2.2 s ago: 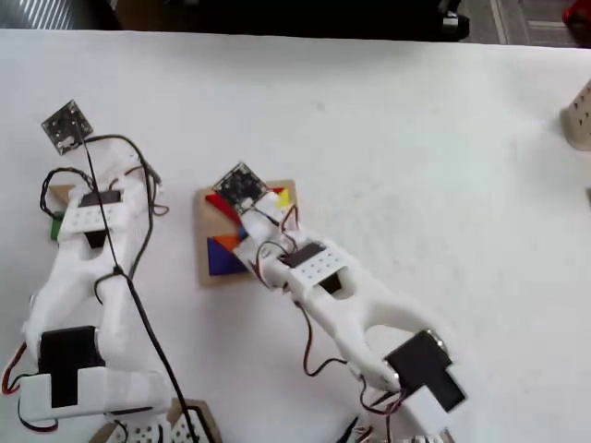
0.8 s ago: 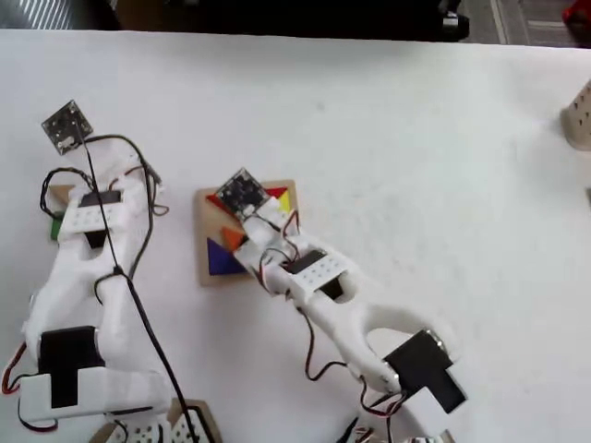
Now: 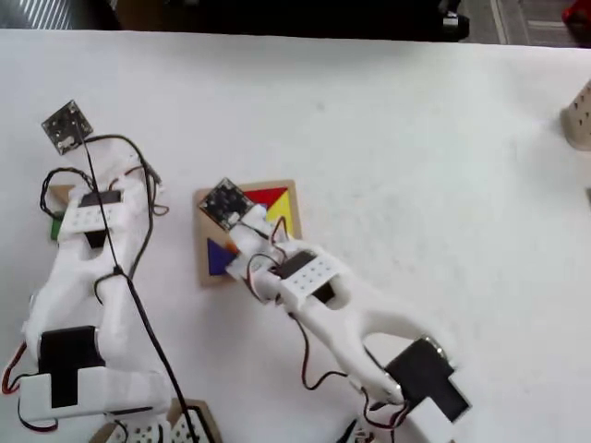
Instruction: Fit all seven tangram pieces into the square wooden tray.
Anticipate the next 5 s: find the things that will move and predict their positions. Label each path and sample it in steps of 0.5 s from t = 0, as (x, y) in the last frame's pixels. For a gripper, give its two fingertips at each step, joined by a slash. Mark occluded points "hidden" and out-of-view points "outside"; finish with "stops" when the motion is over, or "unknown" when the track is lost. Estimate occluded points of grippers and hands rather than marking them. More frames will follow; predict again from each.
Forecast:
square wooden tray: (248, 233) (248, 233) (248, 233) (248, 233) (248, 233) (248, 233) (248, 233) (249, 232) (249, 231) (254, 223) (259, 217)
large red triangle: (248, 204) (248, 204) (248, 204) (248, 204) (248, 204) (248, 204) (248, 204) (248, 204) (248, 203) (255, 195) (262, 188)
large yellow triangle: (279, 228) (279, 228) (279, 228) (279, 228) (279, 228) (279, 228) (279, 228) (279, 228) (279, 226) (284, 220) (289, 216)
purple triangle: (223, 261) (223, 261) (223, 261) (223, 261) (223, 261) (223, 261) (223, 261) (222, 261) (222, 258) (226, 244) (230, 233)
small light blue triangle: (254, 210) hidden (254, 210) (250, 212) (233, 236) (231, 240) (229, 245) (227, 247) hidden hidden (243, 209)
right gripper: (242, 256)/(250, 248) (260, 255)/(268, 247) (272, 224)/(282, 218) (260, 210)/(270, 204) (244, 230)/(252, 222) (238, 243)/(246, 236) (233, 255)/(241, 247) (232, 254)/(240, 247) (224, 258)/(232, 251) (227, 247)/(236, 239) (239, 229)/(247, 222)

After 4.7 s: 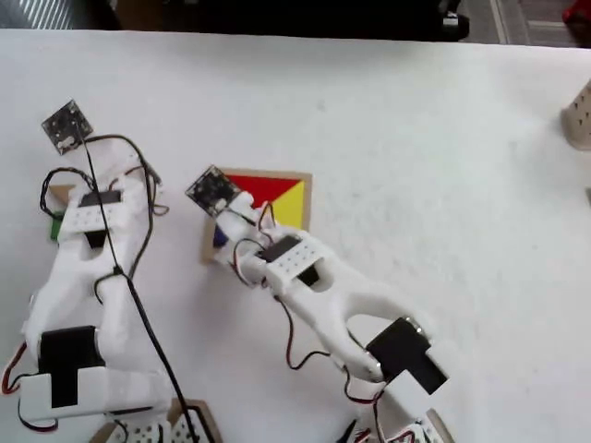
small light blue triangle: hidden (243, 209) (243, 205) (243, 205) (237, 209) (239, 207) (232, 198) (230, 188) (230, 189) (230, 193) (231, 195)
right gripper: (232, 238)/(240, 231) (244, 223)/(252, 216) (248, 217)/(256, 210) (248, 216)/(256, 209) (235, 221)/(244, 213) (244, 219)/(252, 211) (234, 212)/(242, 204) (238, 204)/(246, 196) (239, 205)/(247, 197) (236, 208)/(244, 201) (237, 212)/(245, 204)

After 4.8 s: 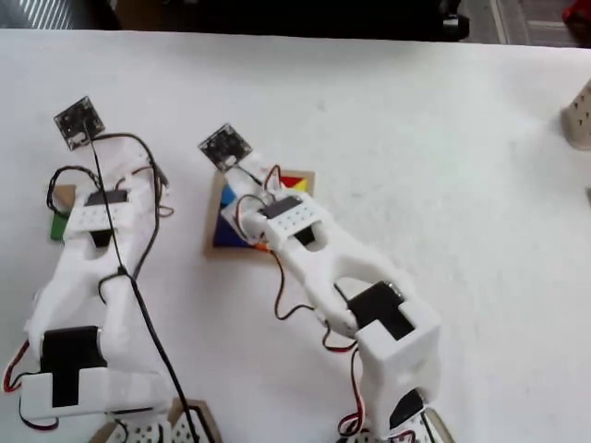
square wooden tray: (260, 215) (259, 215) (258, 215) (255, 209) stops
purple triangle: (229, 234) (229, 234) (228, 234) (225, 227) stops
orange parallelogram: (271, 241) (270, 241) (269, 241) (265, 234) stops
left gripper: (108, 220)/(126, 210) (108, 220)/(126, 210) (108, 220)/(126, 210) (108, 220)/(126, 210) (108, 220)/(126, 210) (108, 220)/(126, 210) (108, 220)/(126, 210) (100, 221)/(118, 211) (73, 226)/(97, 216) (49, 231)/(78, 222) (48, 233)/(78, 222)
right gripper: (235, 210)/(244, 203) (240, 213)/(248, 206) (244, 216)/(252, 208) (240, 208)/(248, 201) (242, 205)/(250, 198) (247, 211)/(255, 203) (248, 216)/(257, 209) (253, 228)/(261, 220) (272, 225)/(281, 218) (291, 220)/(300, 213) (291, 220)/(300, 213)

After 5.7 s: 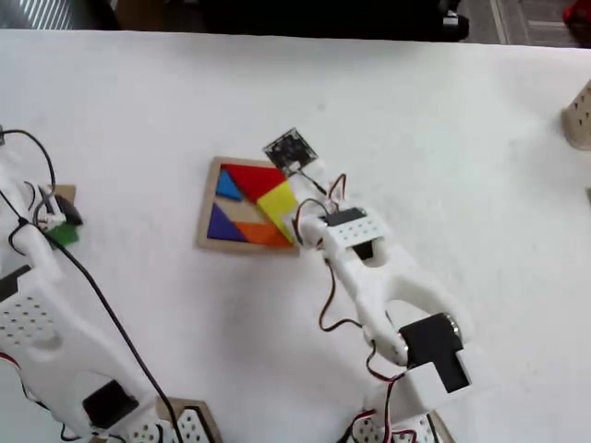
green square: (62, 234) (64, 231) (81, 220) (171, 209) (226, 215) (235, 225) (223, 218) (232, 209) hidden hidden (233, 210)
left gripper: (46, 236)/(79, 223) (49, 235)/(81, 223) (67, 224)/(97, 214) (156, 209)/(187, 207) (211, 212)/(244, 217) (220, 220)/(253, 227) (208, 213)/(241, 220) (214, 204)/(264, 208) (220, 211)/(255, 215) (226, 217)/(246, 223) (229, 212)/(245, 217)
right gripper: (291, 221)/(300, 213) (291, 221)/(300, 213) (293, 219)/(302, 212) (313, 214)/(323, 208) (324, 211)/(334, 205) stops

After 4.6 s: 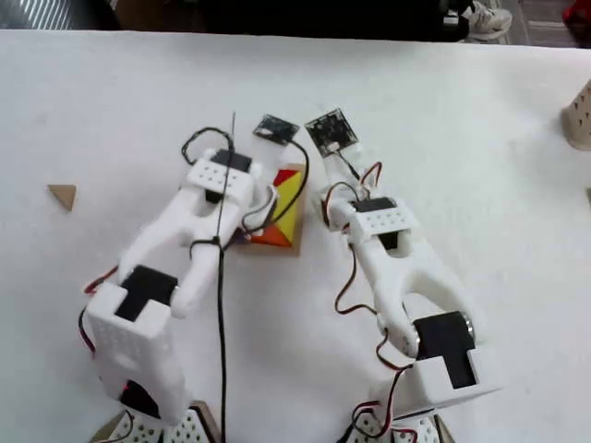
left gripper: (227, 219)/(245, 224) (228, 211)/(244, 217) (227, 208)/(242, 213) (210, 204)/(225, 208) (207, 203)/(221, 207) (212, 206)/(226, 209) (214, 209)/(229, 213) (217, 214)/(231, 218) (227, 213)/(241, 218) (213, 209)/(227, 214) (204, 207)/(219, 211)

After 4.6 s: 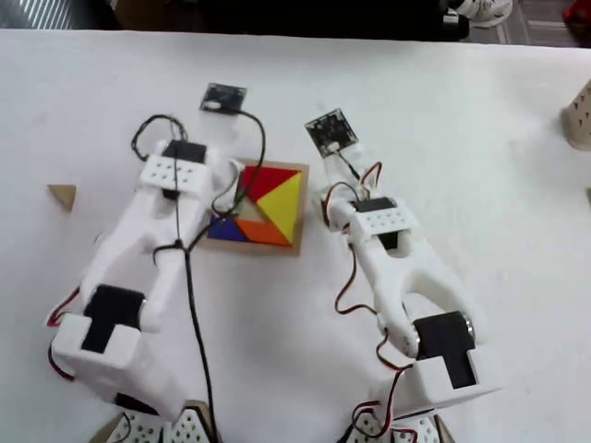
green square: (227, 202) (228, 202) (230, 202) (239, 204) (245, 205) (244, 205) (244, 205) (242, 204) (239, 203) stops
left gripper: (206, 209)/(221, 213) (204, 207)/(219, 211) (204, 206)/(219, 209) (213, 208)/(228, 212) (212, 205)/(226, 210) (179, 201)/(194, 203) (127, 199)/(143, 197) (124, 192)/(139, 188) stops
right gripper: (326, 209)/(336, 204) (324, 210)/(334, 204) (322, 210)/(332, 205) (322, 210)/(332, 205) (320, 211)/(331, 206) (302, 217)/(311, 211) (261, 228)/(271, 221) (246, 226)/(255, 220) (239, 220)/(248, 214) (241, 214)/(250, 208) (248, 210)/(257, 204)

